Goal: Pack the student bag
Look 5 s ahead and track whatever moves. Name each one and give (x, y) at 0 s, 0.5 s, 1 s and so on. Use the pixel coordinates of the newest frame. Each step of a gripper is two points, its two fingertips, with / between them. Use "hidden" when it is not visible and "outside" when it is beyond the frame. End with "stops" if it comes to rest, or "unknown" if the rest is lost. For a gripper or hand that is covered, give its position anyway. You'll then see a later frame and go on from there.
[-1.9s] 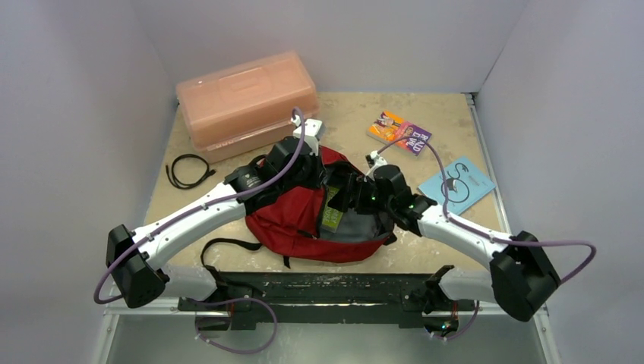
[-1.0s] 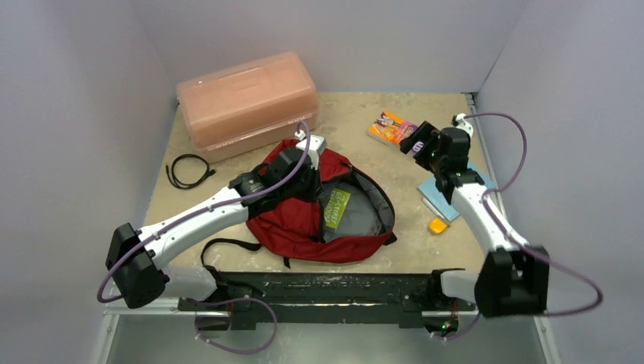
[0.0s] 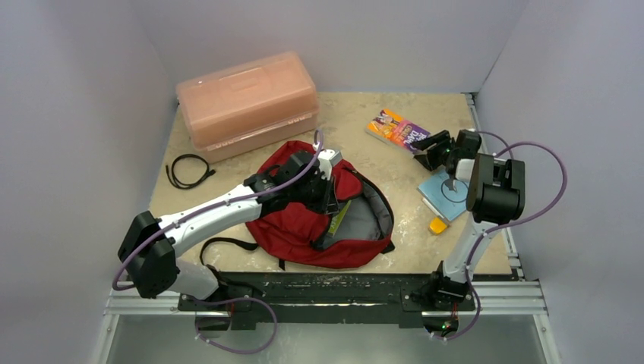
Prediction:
orange and purple book: (399, 132) (397, 133) (390, 135) (386, 138) (386, 139) (388, 139) (390, 138) (388, 135) (374, 125) (363, 123) (366, 132)
robot's left gripper: (338, 209)/(338, 209) (332, 206)/(341, 210) (347, 149)/(369, 149) (361, 132)/(382, 142) (374, 125)/(383, 152) (387, 127)/(394, 154) (391, 124)/(400, 150) (386, 134)/(386, 135) (376, 128)/(377, 130) (358, 121)/(359, 123) (359, 132)/(360, 134)
robot's right gripper: (412, 143)/(415, 155) (413, 150)/(413, 150) (408, 141)/(408, 141) (401, 140)/(401, 140) (401, 138)/(401, 138) (402, 133)/(402, 133) (403, 130)/(403, 130) (404, 132)/(404, 133) (423, 85)/(437, 104) (390, 102)/(401, 122) (371, 113)/(378, 128)

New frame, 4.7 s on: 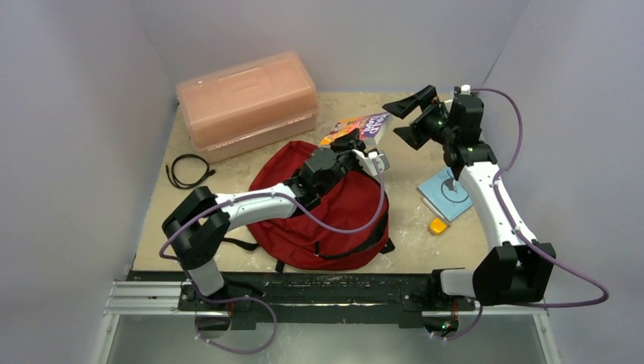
orange and purple book: (356, 132) (375, 133) (394, 134) (411, 141) (424, 159) (429, 168) (409, 174) (385, 192) (371, 198) (359, 198) (339, 210)
robot's left gripper: (358, 130)/(359, 132) (356, 133)/(358, 136) (332, 154)/(353, 180) (351, 217)/(373, 232) (354, 213)/(374, 231) (358, 216)/(374, 232) (343, 197)/(343, 197) (319, 179)/(319, 179) (330, 187)/(330, 187) (335, 194)/(335, 194) (337, 195)/(337, 195)
robot's right gripper: (386, 107)/(395, 128) (371, 126)/(371, 128) (384, 123)/(386, 124) (429, 139)/(432, 139) (437, 157)/(440, 158) (431, 162)/(433, 163) (418, 168)/(420, 169) (391, 184)/(392, 184) (376, 205)/(377, 205) (368, 191)/(368, 192) (340, 203)/(344, 206)

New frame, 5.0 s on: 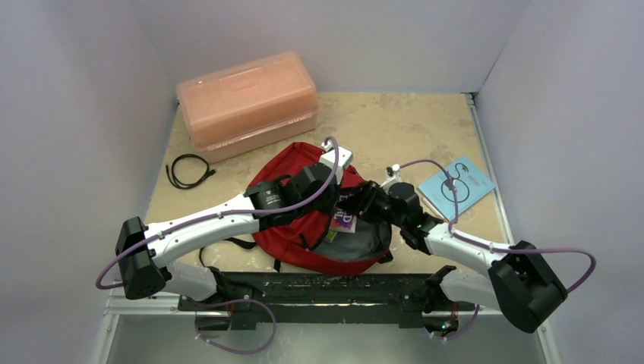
robot's left gripper: (337, 195)/(337, 195) (336, 194)/(336, 194) (338, 195)/(338, 195) (339, 195)/(339, 195) (339, 195)/(339, 195) (336, 198)/(336, 198) (343, 211)/(343, 211) (350, 219)/(350, 219) (350, 220)/(356, 224) (349, 216)/(362, 226) (341, 207)/(358, 221)
robot's right gripper: (340, 204)/(345, 208) (344, 226)/(353, 227) (338, 217)/(338, 218) (334, 210)/(338, 214) (348, 216)/(362, 221) (380, 194)/(398, 200) (438, 162)/(455, 185) (474, 165)/(483, 191) (470, 167)/(480, 192) (473, 173)/(484, 198) (466, 176)/(479, 198)

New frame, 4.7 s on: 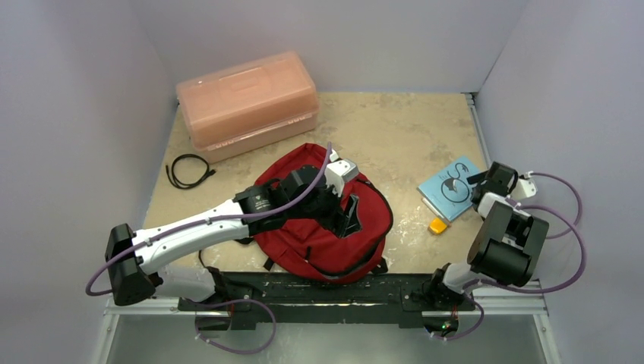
light blue book: (457, 187) (444, 181) (431, 176) (418, 170) (405, 165) (391, 161) (376, 160) stops
robot's left gripper: (344, 212)/(360, 226) (337, 192)/(356, 204) (365, 148)/(385, 154) (369, 148)/(387, 149) (376, 158)/(391, 155) (380, 151)/(392, 149) (395, 140)/(407, 138) (359, 141)/(375, 140) (352, 151)/(369, 150) (364, 147)/(376, 144) (354, 142)/(371, 140)
robot's right gripper: (476, 183)/(486, 208) (446, 165)/(463, 183) (410, 147)/(429, 160) (408, 152)/(425, 166) (404, 151)/(420, 165) (403, 150)/(417, 164) (389, 151)/(401, 166) (391, 150)/(399, 156) (389, 156)/(396, 162) (387, 158)/(392, 162) (388, 151)/(396, 157)

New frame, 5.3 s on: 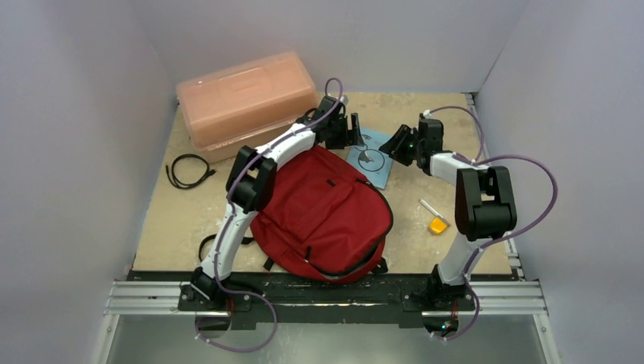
light blue book: (371, 158) (373, 158) (378, 153) (384, 151) (389, 154) (395, 158) (401, 160) (410, 163) (411, 154) (352, 134) (303, 160)
robot's left gripper: (345, 146)/(363, 144) (353, 149)/(367, 144) (364, 137)/(376, 132) (381, 137)/(392, 131) (389, 141)/(400, 136) (395, 146)/(406, 141) (402, 151)/(413, 146) (404, 156)/(416, 151) (374, 148)/(388, 147) (293, 162)/(307, 157) (283, 163)/(287, 163)
robot's right gripper: (381, 148)/(390, 154) (383, 153)/(392, 159) (382, 148)/(395, 159) (387, 149)/(393, 164) (392, 151)/(396, 167) (393, 143)/(399, 159) (400, 144)/(411, 161) (411, 151)/(422, 160) (425, 151)/(426, 151) (359, 116)/(360, 117) (320, 154)/(320, 154)

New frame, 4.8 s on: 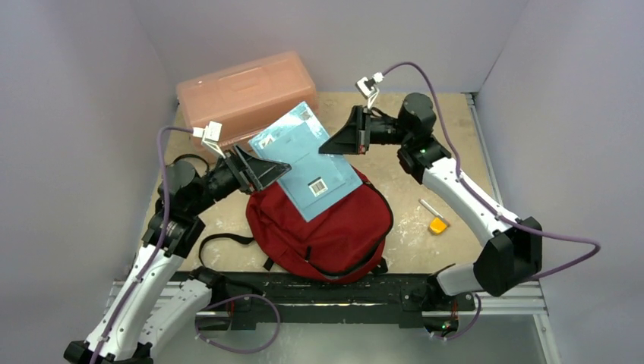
light blue book: (305, 161) (299, 159) (284, 131) (288, 129) (364, 135) (439, 142) (436, 149) (412, 176) (390, 200) (368, 222) (356, 218)
robot's left gripper: (278, 166)/(288, 163) (285, 161)/(285, 160) (266, 135)/(266, 134) (274, 133)/(274, 132) (302, 208)/(317, 204) (359, 229)/(375, 244) (353, 230)/(357, 234) (317, 172)/(317, 172) (319, 165)/(319, 165) (324, 177)/(324, 177) (335, 191)/(335, 191)
robot's right gripper: (322, 148)/(322, 148) (320, 152)/(318, 153) (325, 156)/(317, 164) (316, 152)/(315, 153) (391, 124)/(393, 125) (433, 164)/(435, 164) (433, 168)/(435, 168) (414, 188)/(416, 188) (399, 193)/(401, 193) (385, 231)/(386, 231) (363, 222)/(364, 224)

